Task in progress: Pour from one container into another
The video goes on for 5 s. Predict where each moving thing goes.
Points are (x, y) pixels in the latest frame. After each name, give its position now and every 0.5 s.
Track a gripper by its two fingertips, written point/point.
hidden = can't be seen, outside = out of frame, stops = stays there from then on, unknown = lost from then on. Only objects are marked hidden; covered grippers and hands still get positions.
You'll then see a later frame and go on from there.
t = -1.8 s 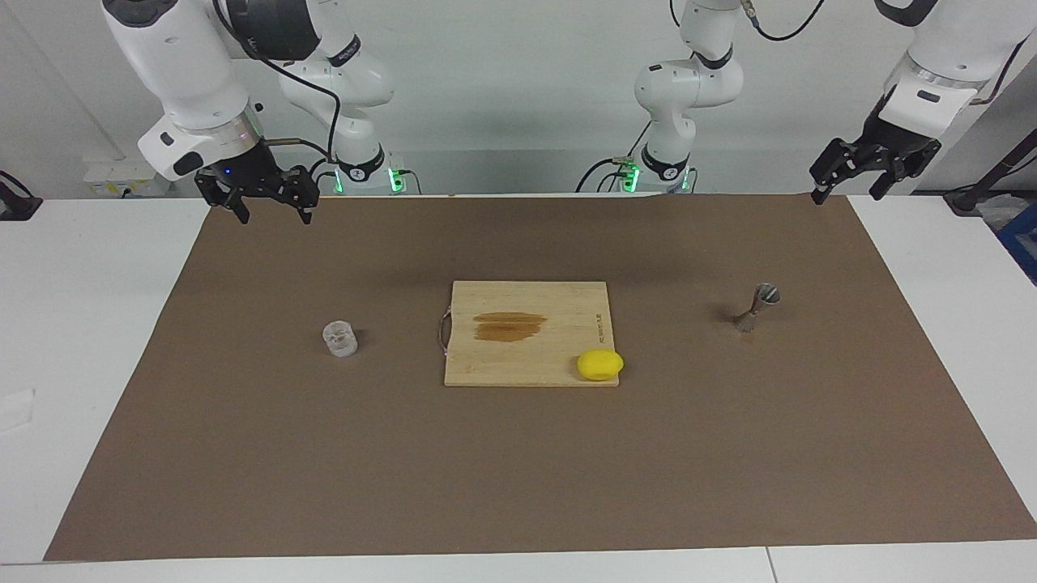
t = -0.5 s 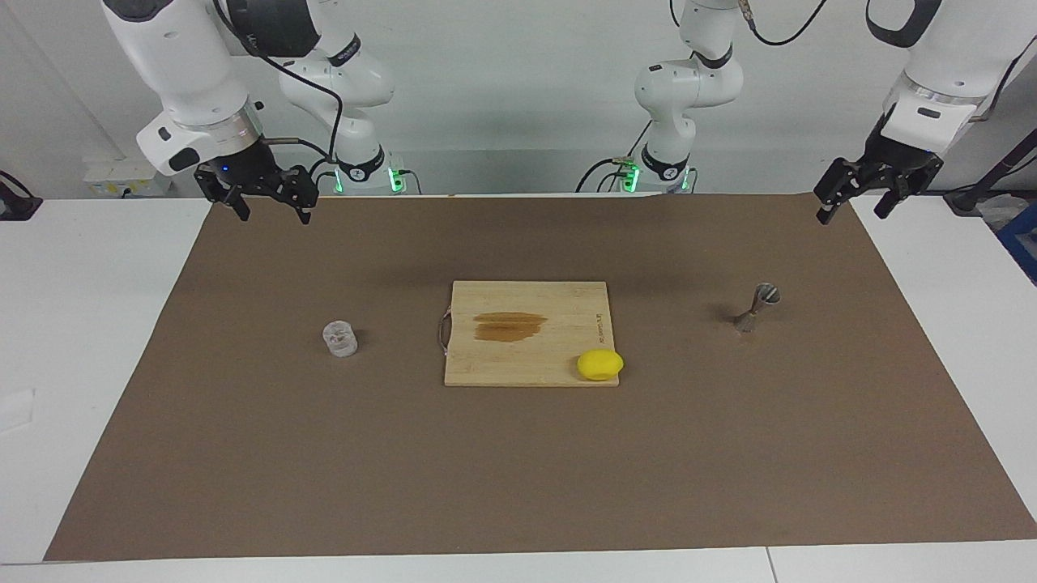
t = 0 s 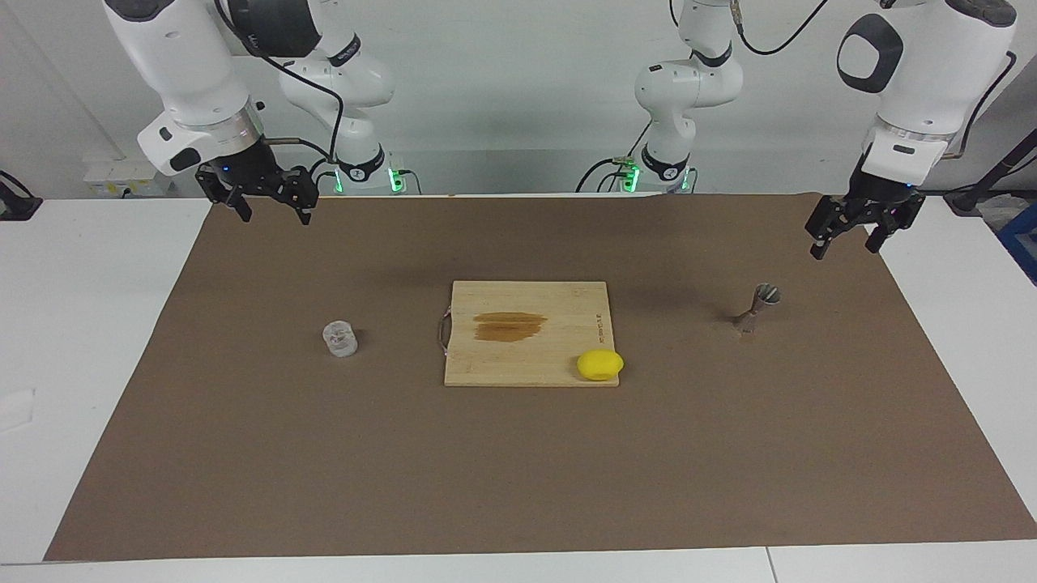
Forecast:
robot's left gripper: (821, 253)/(872, 247) (841, 275)/(889, 267) (821, 273)/(865, 262) (789, 265)/(831, 254) (803, 251)/(842, 260) (807, 262)/(844, 291) (804, 247)/(832, 288) (771, 254)/(798, 291) (768, 269)/(798, 303) (763, 274)/(792, 308) (752, 274)/(780, 309)

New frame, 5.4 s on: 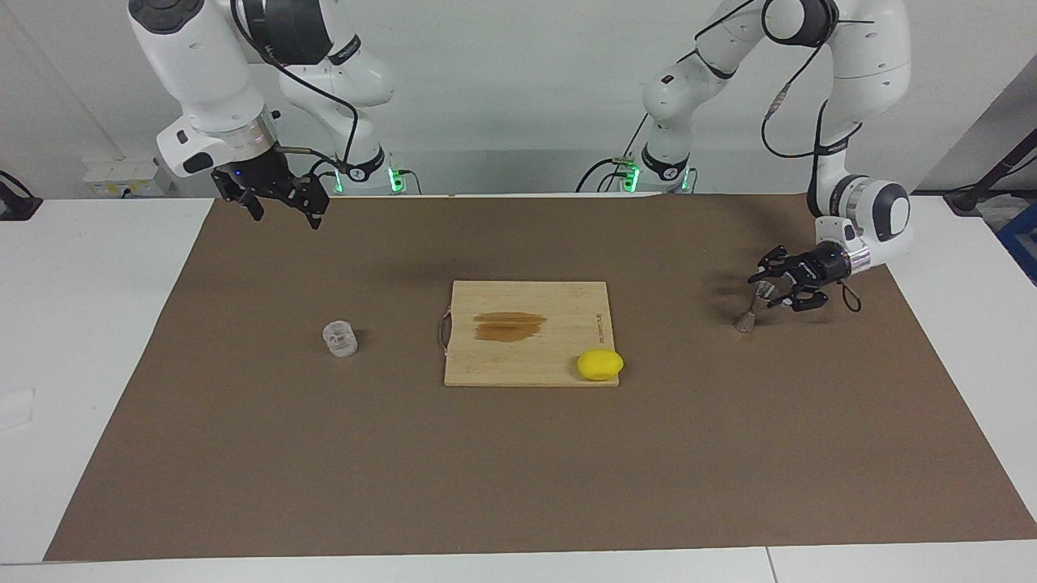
metal jigger: (755, 308) (752, 308) (713, 306) (649, 293) (612, 289) (528, 300) (514, 306) (504, 308) stops
robot's left gripper: (753, 280)/(773, 306) (753, 284)/(768, 303) (712, 280)/(724, 301) (652, 264)/(658, 285) (577, 259)/(582, 281) (516, 279)/(524, 301) (496, 287)/(507, 308) (495, 286)/(509, 315) (512, 284)/(532, 322) (550, 276)/(569, 313) (613, 268)/(628, 302)
robot's right gripper: (262, 217)/(316, 224) (262, 217)/(316, 225) (262, 217)/(316, 225) (259, 217)/(312, 225) (261, 217)/(304, 236) (282, 246)/(300, 278) (307, 294)/(309, 333) (317, 301)/(315, 339) (319, 314)/(317, 351) (329, 317)/(328, 353) (334, 317)/(334, 352)

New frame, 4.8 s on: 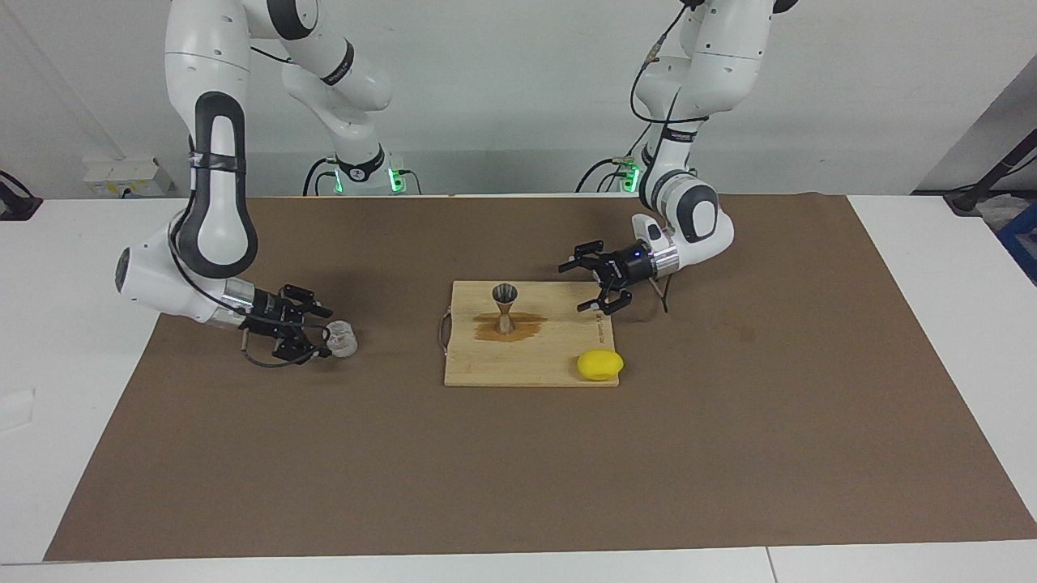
small clear glass: (340, 338) (340, 338) (340, 338) (340, 338) (363, 330) (413, 315) (451, 305) (464, 303) (471, 302) stops
robot's left gripper: (581, 271)/(597, 306) (656, 258)/(668, 291) (711, 247)/(721, 281) (789, 221)/(799, 257) (786, 199)/(801, 242) (766, 170)/(798, 211) (746, 174)/(794, 199) (743, 182)/(796, 194) (763, 189)/(817, 199) (781, 193)/(835, 196) (773, 199)/(824, 197)
robot's right gripper: (333, 317)/(332, 353) (340, 318)/(340, 352) (342, 321)/(341, 354) (346, 329)/(346, 349) (361, 320)/(361, 341) (418, 307)/(419, 329) (456, 294)/(460, 315) (469, 289)/(475, 310) (476, 291)/(485, 309) stops

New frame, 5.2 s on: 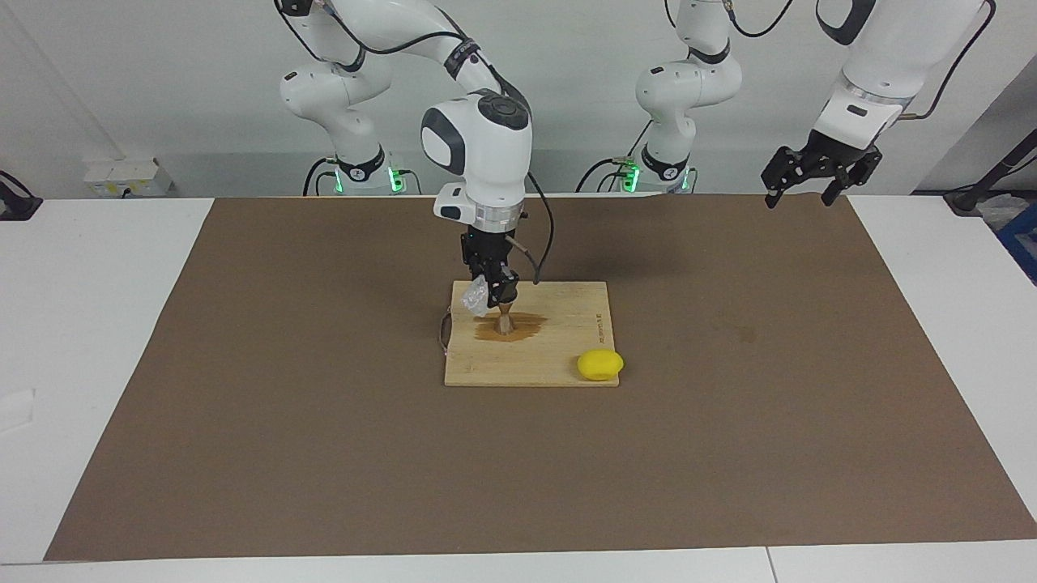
small clear glass: (478, 296) (478, 296) (479, 297) (479, 299) (478, 300) (419, 317) (357, 328) (337, 333) stops
robot's left gripper: (774, 203)/(826, 200) (760, 217)/(814, 218) (766, 223)/(819, 222) (780, 222)/(832, 219) (781, 221)/(833, 218) (786, 218)/(838, 215) stops
robot's right gripper: (478, 289)/(492, 305) (478, 289)/(493, 305) (485, 285)/(497, 302) (482, 287)/(490, 306) (471, 292)/(475, 314) (421, 310)/(422, 332) (360, 315)/(361, 335) (341, 325)/(342, 345) (338, 326)/(339, 345) (323, 318)/(327, 350) (300, 296)/(313, 326)

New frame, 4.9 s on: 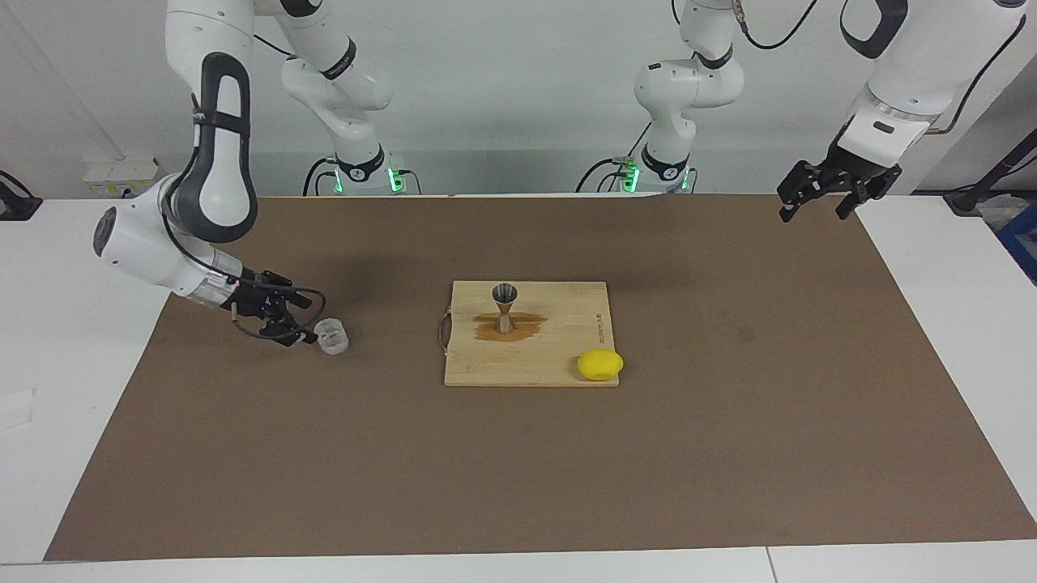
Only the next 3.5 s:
robot's right gripper: (302, 299)/(313, 330) (302, 284)/(332, 305) (278, 253)/(326, 266) (250, 228)/(305, 237) (249, 211)/(305, 217) stops

